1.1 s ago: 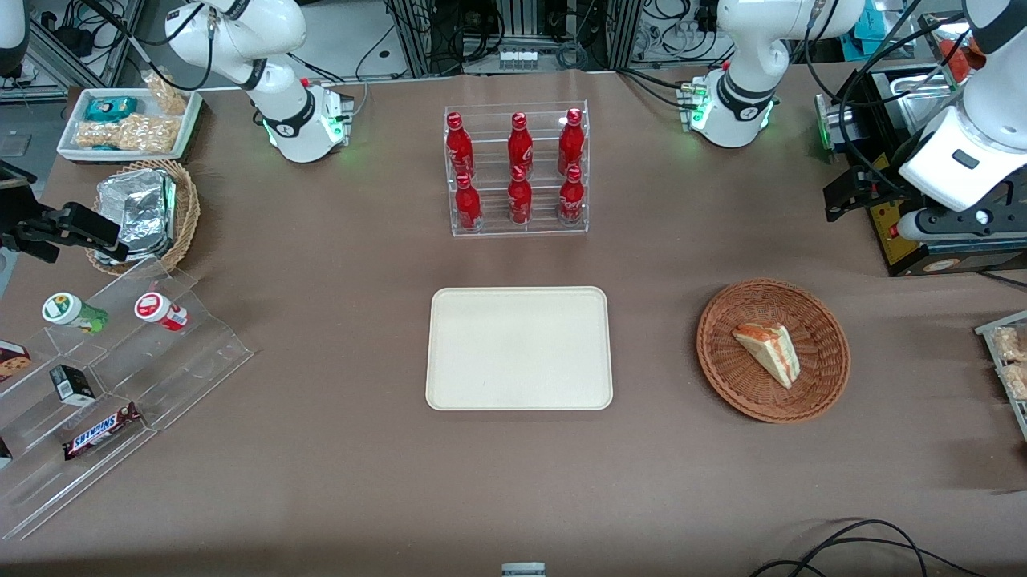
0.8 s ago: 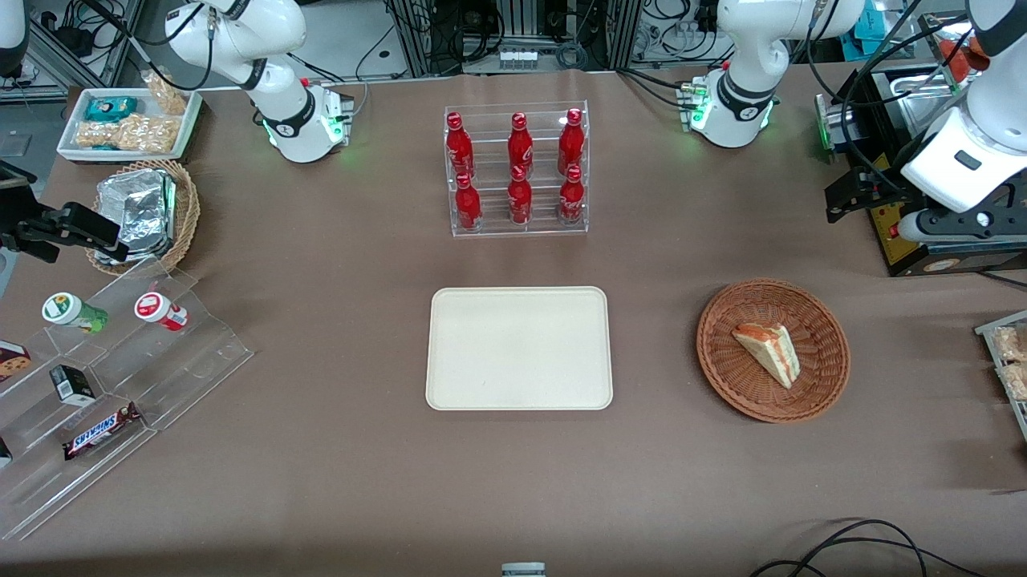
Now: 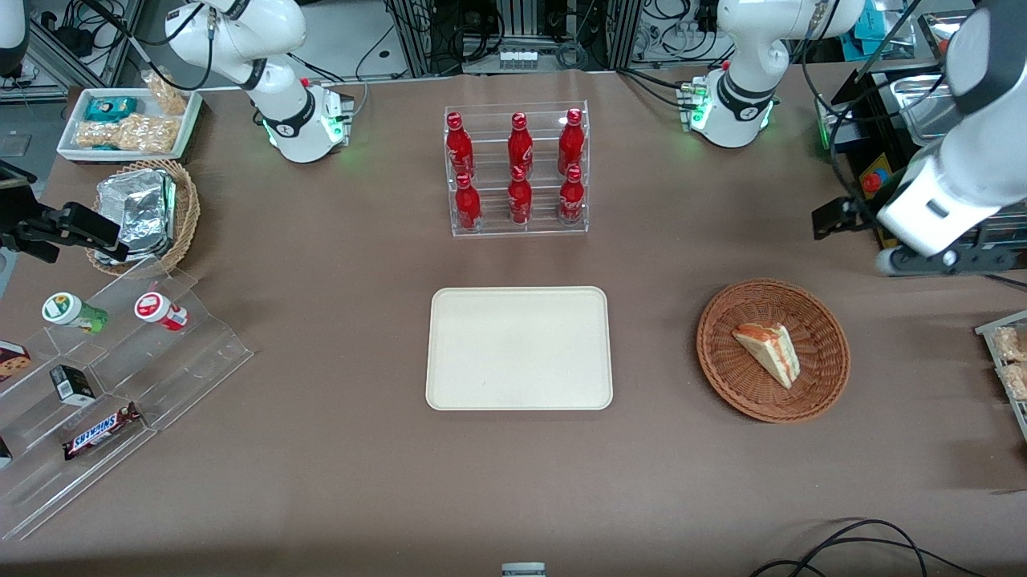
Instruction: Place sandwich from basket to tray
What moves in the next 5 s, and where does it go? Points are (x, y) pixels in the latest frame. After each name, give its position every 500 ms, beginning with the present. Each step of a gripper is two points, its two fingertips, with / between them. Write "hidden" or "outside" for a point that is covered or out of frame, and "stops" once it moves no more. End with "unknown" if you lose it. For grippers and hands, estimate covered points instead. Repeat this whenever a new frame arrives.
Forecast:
triangular sandwich: (770, 351) (770, 351) (770, 351) (763, 342) (756, 333) (749, 324) (627, 319) (523, 332) (520, 338) (518, 344) (517, 346)
gripper: (817, 235)/(879, 235) (784, 295)/(838, 293) (770, 335)/(810, 310) (771, 360)/(796, 324) (766, 357)/(776, 334) (754, 327)/(759, 320) (632, 312)/(639, 309) (532, 318)/(539, 317) (512, 335)/(519, 334) (515, 338)/(522, 336) (502, 339)/(532, 331)

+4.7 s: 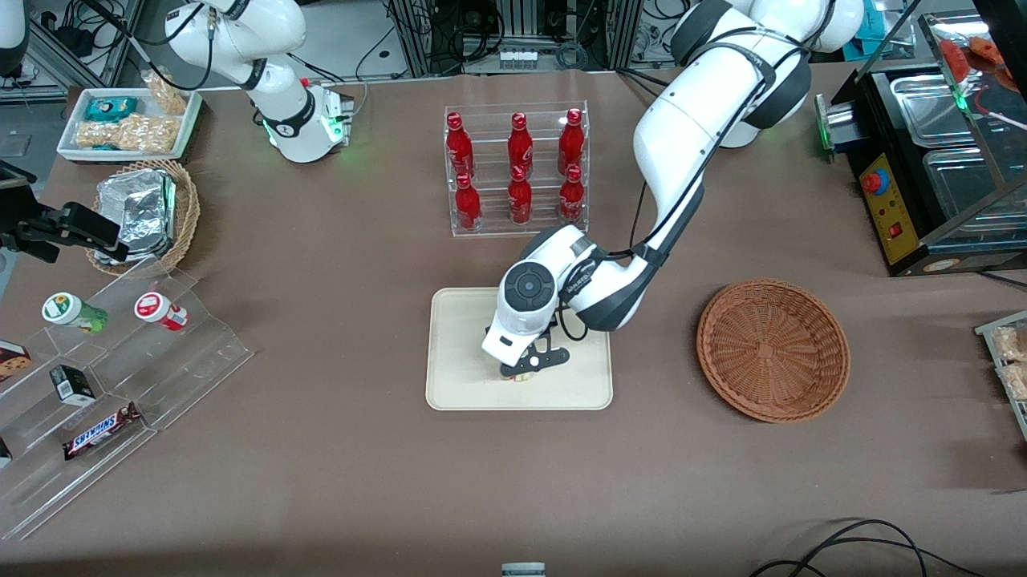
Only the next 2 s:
gripper: (512, 338)/(526, 335) (501, 326)/(545, 315) (548, 287)/(599, 270) (659, 297)/(709, 273) (747, 263)/(804, 244)

